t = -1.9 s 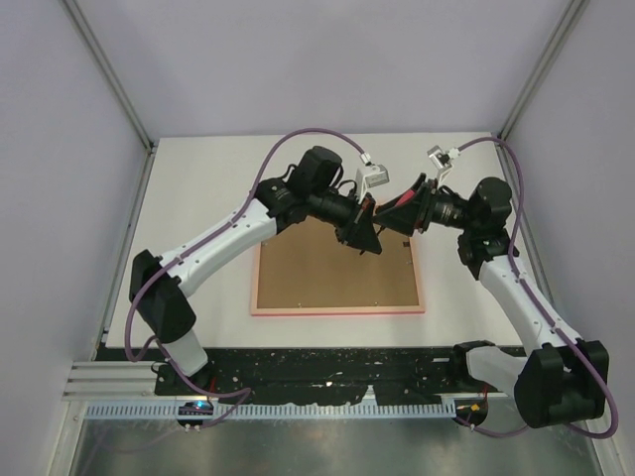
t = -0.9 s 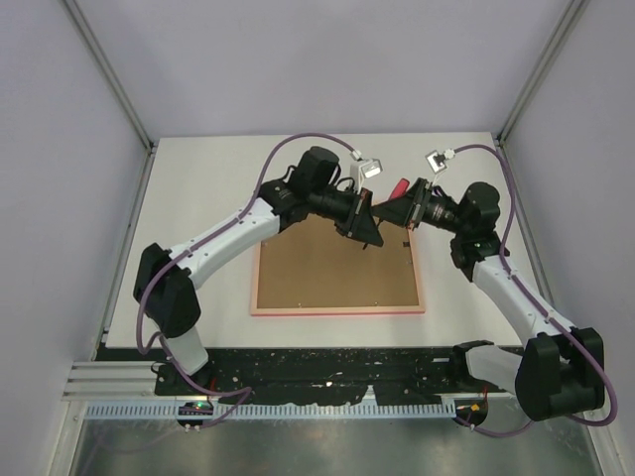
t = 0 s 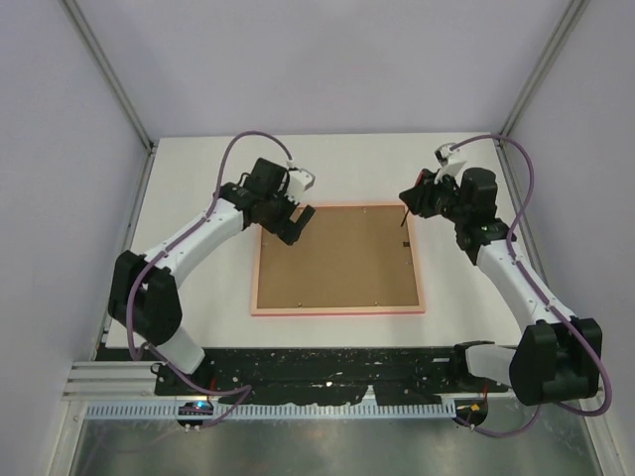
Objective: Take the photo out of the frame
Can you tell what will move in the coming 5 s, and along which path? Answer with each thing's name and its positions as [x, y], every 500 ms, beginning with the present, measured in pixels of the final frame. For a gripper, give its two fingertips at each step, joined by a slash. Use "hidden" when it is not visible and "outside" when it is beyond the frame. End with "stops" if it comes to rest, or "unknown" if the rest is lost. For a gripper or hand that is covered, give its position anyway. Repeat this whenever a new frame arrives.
red-handled screwdriver: [413, 197] [413, 209] [412, 217] [410, 230] [408, 241] [407, 241] [409, 244] [411, 249] [412, 250] [412, 247] [412, 244]
robot's left gripper: [272, 217]/[298, 237] [275, 225]/[295, 252] [319, 255]/[324, 291] [334, 285]/[333, 321] [334, 300]/[332, 332] [334, 300]/[334, 324] [335, 302]/[336, 316] [339, 302]/[340, 318] [344, 308]/[344, 314] stops
robot's right gripper: [402, 194]/[408, 193] [404, 204]/[411, 202] [401, 215]/[408, 213] [399, 227]/[405, 224] [394, 243]/[399, 238] [394, 242]/[399, 236] [399, 246]/[403, 240] [401, 252]/[405, 245] [403, 250]/[407, 243] [405, 251]/[409, 244] [405, 245]/[408, 238]

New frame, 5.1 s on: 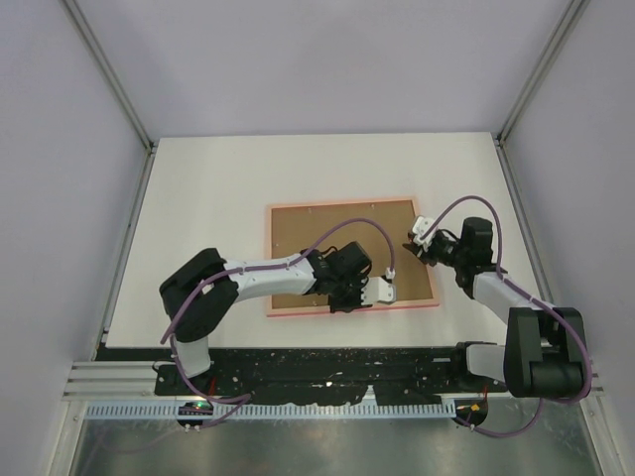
red-handled screwdriver: [412, 243] [412, 245] [412, 246] [411, 248] [410, 250] [410, 250] [412, 242] [420, 217] [419, 195] [392, 199] [391, 200]
robot's left gripper: [349, 309]/[349, 314] [350, 309]/[350, 313] [353, 308]/[353, 312] [354, 307]/[354, 312] [354, 307]/[354, 312] [355, 307]/[354, 312] [356, 307]/[355, 311] [352, 300]/[349, 326] [335, 259]/[338, 292] [354, 233]/[362, 252] [373, 232]/[378, 237]
robot's right gripper: [405, 243]/[408, 236] [405, 248]/[409, 240] [407, 245]/[410, 238] [404, 248]/[407, 240] [402, 251]/[403, 243] [398, 253]/[399, 245] [399, 241]/[401, 233] [410, 205]/[415, 200] [399, 193]/[401, 190] [370, 196]/[370, 193] [371, 196]/[371, 194]

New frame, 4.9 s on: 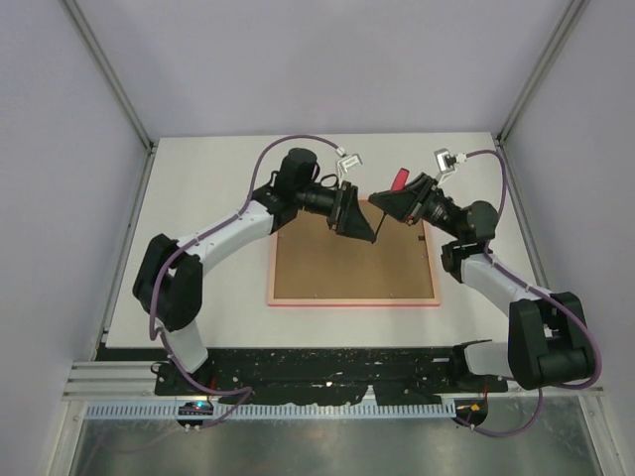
red-handled screwdriver: [391, 200] [395, 194] [392, 195] [388, 196] [389, 197] [409, 205] [427, 227] [425, 246] [425, 247] [423, 253] [419, 257]
robot's left gripper: [372, 232]/[377, 238] [381, 236]/[383, 238] [379, 241]/[379, 241] [374, 239]/[374, 239] [373, 239]/[374, 240] [340, 233]/[350, 251] [331, 286]/[334, 319] [330, 289]/[331, 322] [340, 291]/[340, 317] [341, 294]/[341, 307] [338, 297]/[338, 309]
robot's right gripper: [370, 197]/[371, 195] [372, 191]/[373, 190] [369, 202]/[371, 198] [368, 211]/[369, 207] [368, 207]/[369, 205] [396, 202]/[398, 199] [416, 241]/[418, 235] [418, 253]/[420, 247] [419, 254]/[421, 248] [419, 259]/[420, 253] [410, 263]/[411, 257]

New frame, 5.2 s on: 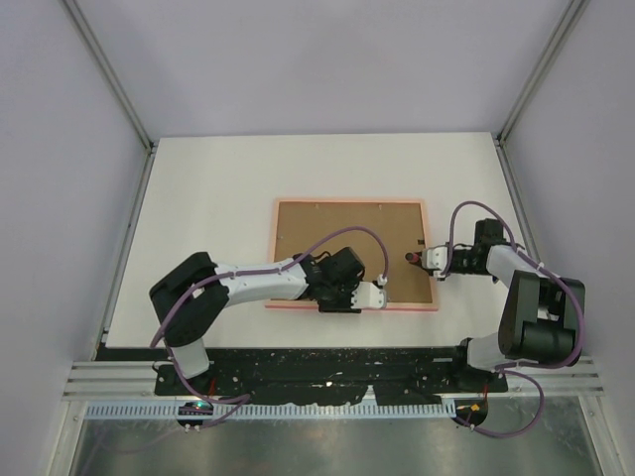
pink picture frame with brown backing: [351, 253] [352, 253] [353, 255] [356, 257] [357, 258] [352, 259] [346, 266] stops
red-handled screwdriver: [417, 259] [413, 261] [409, 264] [406, 263] [403, 261] [402, 257] [407, 234] [408, 216] [397, 206] [380, 206] [371, 187]
robot's left gripper: [337, 298]/[336, 310] [334, 304]/[333, 311] [336, 307]/[335, 312] [339, 311]/[338, 316] [341, 310]/[340, 315] [337, 312]/[336, 317] [323, 317]/[322, 324] [326, 282]/[325, 315] [324, 205]/[338, 234] [346, 221]/[356, 243] [360, 220]/[372, 231]
robot's right gripper: [411, 260]/[411, 254] [409, 261]/[409, 255] [407, 262]/[407, 256] [402, 264]/[402, 259] [402, 260]/[402, 255] [396, 257]/[397, 252] [404, 227]/[405, 222] [404, 224]/[406, 218] [378, 233]/[379, 228] [371, 205]/[371, 203] [357, 193]/[356, 192]

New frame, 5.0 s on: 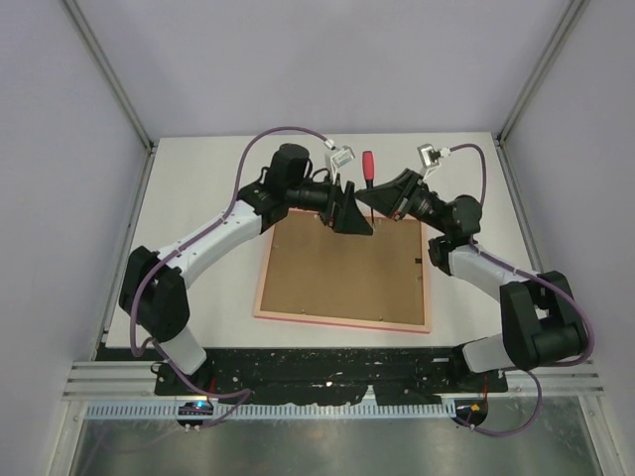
red-handled screwdriver: [370, 185] [371, 183] [372, 180] [376, 179] [377, 184] [374, 207] [371, 230] [373, 240] [373, 244] [378, 247] [397, 264]
robot's left gripper: [362, 220]/[373, 230] [372, 215]/[378, 221] [374, 216]/[379, 220] [380, 219]/[381, 219] [383, 218]/[383, 218] [361, 238]/[361, 239] [354, 264]/[354, 265] [354, 274]/[354, 274] [351, 277]/[351, 277] [349, 273]/[350, 281] [314, 266]/[318, 302]
robot's right gripper: [356, 193]/[356, 192] [356, 189]/[356, 188] [357, 186]/[357, 186] [359, 185]/[359, 184] [364, 185]/[365, 182] [370, 205]/[375, 189] [371, 231]/[372, 216] [371, 242]/[368, 227] [357, 254]/[356, 240] [357, 253]/[358, 246] [384, 268]/[387, 260]

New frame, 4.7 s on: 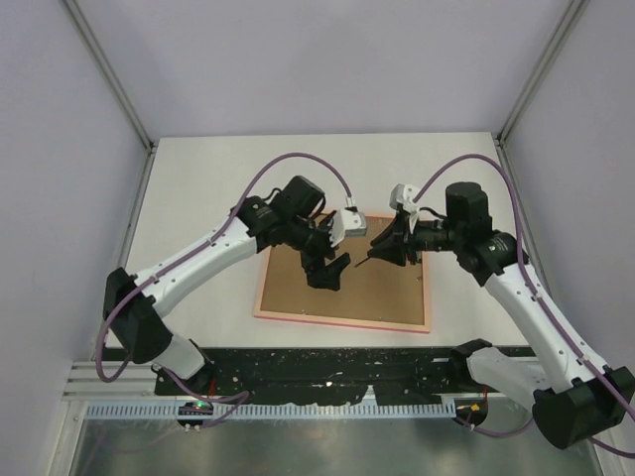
red-handled screwdriver: [383, 248] [411, 278] [417, 281] [421, 282] [423, 281] [430, 274] [433, 275] [432, 275] [432, 279] [434, 275] [436, 239]
robot's left gripper: [334, 258]/[340, 288] [315, 295]/[311, 332] [330, 308]/[322, 343] [355, 314]/[347, 344] [358, 319]/[353, 339] [358, 321]/[357, 330] [358, 322]/[358, 328] [360, 324]/[359, 330] [362, 326]/[361, 331] [362, 324]/[359, 338] [335, 256]/[338, 293]
robot's right gripper: [369, 251]/[371, 243] [397, 281]/[399, 273] [412, 285]/[415, 276] [418, 283]/[421, 274] [417, 279]/[420, 271] [422, 274]/[426, 266] [420, 275]/[424, 268] [423, 275]/[427, 267] [422, 276]/[426, 268] [424, 274]/[427, 265] [423, 236]/[429, 230]

